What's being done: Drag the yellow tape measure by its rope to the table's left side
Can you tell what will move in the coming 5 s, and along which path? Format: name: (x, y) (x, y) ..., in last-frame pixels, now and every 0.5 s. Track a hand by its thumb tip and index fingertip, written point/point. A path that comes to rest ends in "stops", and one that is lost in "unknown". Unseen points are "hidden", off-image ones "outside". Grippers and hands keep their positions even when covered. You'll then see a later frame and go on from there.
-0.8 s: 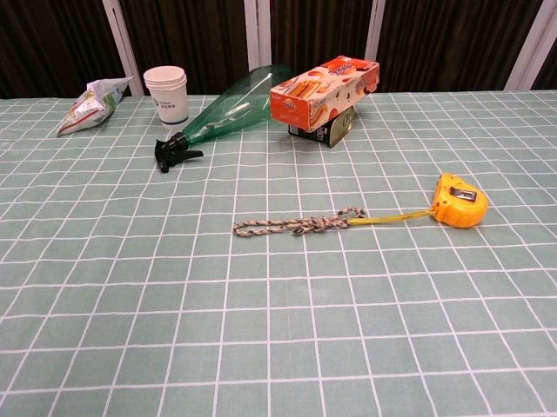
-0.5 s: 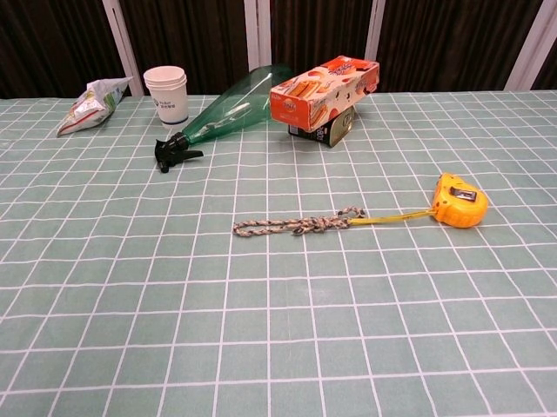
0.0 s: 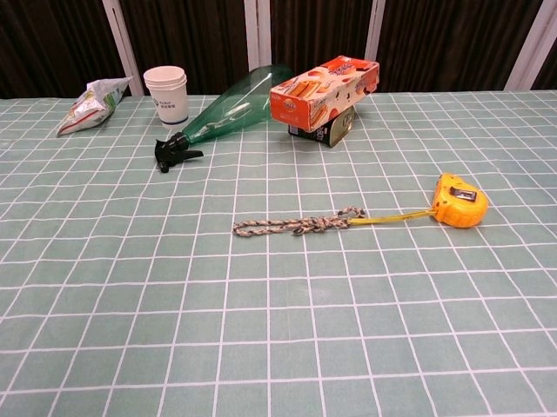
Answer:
five-fingered robot hand: outside outside (108, 161)/(163, 91) (164, 178)/(200, 134) (209, 199)/(226, 182) (218, 221)/(231, 211) (233, 231)/(244, 223) (230, 232)/(239, 226) (231, 234)/(239, 228) (232, 234)/(239, 228) (226, 221)/(230, 216)

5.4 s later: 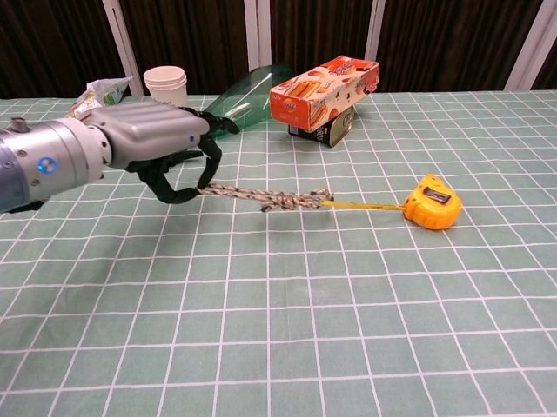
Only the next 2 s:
yellow tape measure: (433, 203) (340, 208) (178, 210) (60, 209) (23, 208)
braided patterned rope: (269, 197) (172, 177) (26, 167) hidden hidden
five-fingered robot hand: (196, 192)/(201, 186) (92, 160)/(97, 154) outside outside outside

